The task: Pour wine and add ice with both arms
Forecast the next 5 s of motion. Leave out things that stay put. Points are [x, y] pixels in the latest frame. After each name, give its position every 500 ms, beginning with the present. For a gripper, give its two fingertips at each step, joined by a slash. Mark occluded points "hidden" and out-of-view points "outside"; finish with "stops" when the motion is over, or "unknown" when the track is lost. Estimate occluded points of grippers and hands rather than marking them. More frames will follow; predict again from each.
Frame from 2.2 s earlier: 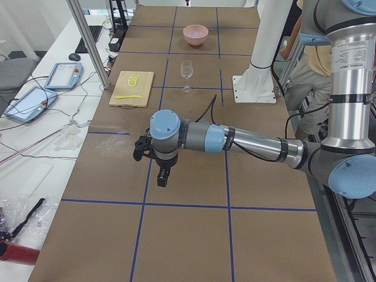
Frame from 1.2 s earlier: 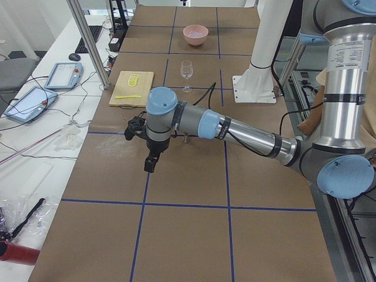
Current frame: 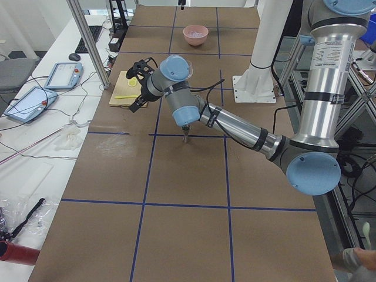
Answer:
robot's left gripper: [132, 110]/[146, 97] [150, 103]/[158, 90] [166, 112]/[171, 99] [175, 125]/[177, 112] [179, 131]/[181, 118] [181, 136]/[182, 124] [183, 138]/[184, 129] [183, 137]/[183, 132] stops

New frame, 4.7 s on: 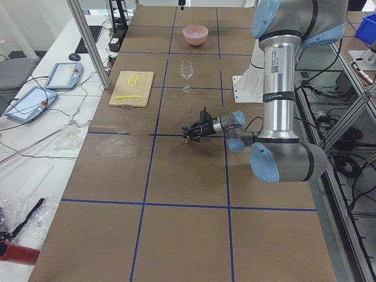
steel jigger: [186, 133] [186, 123] [186, 113] [185, 102] [182, 90] [180, 77] [181, 74] [181, 70] [180, 68] [179, 66] [179, 65]
robot's left gripper: [183, 137]/[183, 134] [183, 134]/[183, 131] [182, 122]/[183, 120] [181, 102]/[183, 101] [180, 87]/[181, 86] [178, 79]/[180, 78] [178, 75]/[180, 75] [178, 72]/[180, 72] [177, 69]/[179, 71] [176, 67]/[177, 69] [175, 64]/[176, 67]

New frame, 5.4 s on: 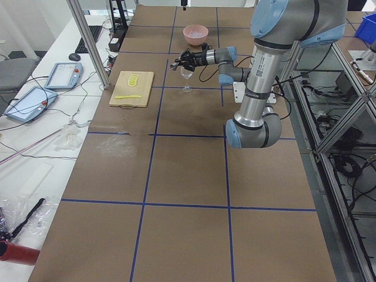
steel jigger: [178, 63] [178, 62] [178, 60] [177, 60] [177, 66] [177, 71] [177, 78] [173, 97] [172, 114] [176, 123] [179, 127]
robot's left gripper: [175, 62]/[176, 65] [175, 60]/[176, 64] [175, 57]/[176, 60] [174, 58]/[176, 61] [177, 62]/[179, 63] [176, 65]/[178, 65] [175, 84]/[177, 82] [172, 104]/[173, 102] [169, 119]/[169, 116] [173, 127]/[173, 124] [177, 133]/[178, 130]

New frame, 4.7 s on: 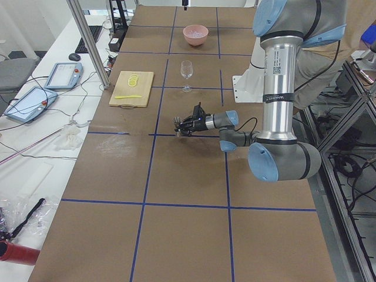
steel jigger: [177, 126] [180, 128] [184, 130] [185, 131] [185, 132] [186, 132] [186, 132] [186, 132] hidden hidden [186, 132]
robot's left gripper: [175, 130]/[175, 127] [179, 133]/[180, 131] [182, 134]/[183, 131] [182, 137]/[184, 131] [182, 136]/[184, 124] [180, 127]/[182, 114] [171, 125]/[176, 113] [147, 133]/[156, 124] [121, 149]/[135, 143] [131, 184]/[145, 170] [160, 198]/[167, 179]

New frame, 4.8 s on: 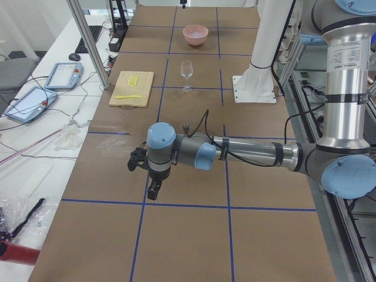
clear ice cube: hidden hidden hidden hidden hidden [197, 36] [196, 34] [194, 35] [191, 43] [189, 50] [186, 56]
robot's left gripper: [153, 197]/[162, 179] [162, 197]/[169, 177] [161, 195]/[168, 176] [160, 194]/[167, 174] [160, 194]/[167, 174] [160, 194]/[167, 174] [160, 194]/[167, 174] [161, 196]/[168, 177] stops
robot's right gripper: [184, 10]/[181, 5] [186, 19]/[184, 15] [193, 31]/[191, 26] [196, 34]/[194, 30] [196, 36]/[194, 32] [196, 37]/[195, 34] [196, 36]/[195, 34] [191, 34]/[191, 32] [187, 38]/[186, 36] [188, 49]/[188, 47] [184, 57]/[184, 56]

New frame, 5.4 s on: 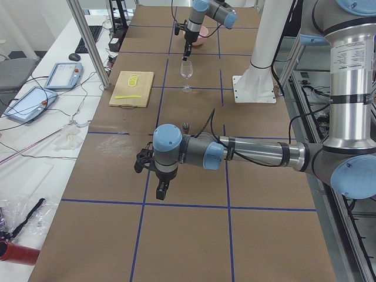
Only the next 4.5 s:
clear ice cube: [184, 61] [186, 61] [187, 61] [187, 65] [187, 73] stops
robot's left gripper: [163, 197]/[169, 177] [163, 197]/[169, 177] [162, 197]/[169, 177] [165, 199]/[171, 180] [176, 205]/[181, 184] [180, 203]/[185, 182] stops
robot's right gripper: [184, 61]/[184, 59] [185, 62]/[185, 60] [186, 63]/[186, 56] [180, 55]/[180, 48] [171, 32]/[169, 26] [174, 14]/[171, 8] [187, 5]/outside [195, 5]/[193, 0] stops

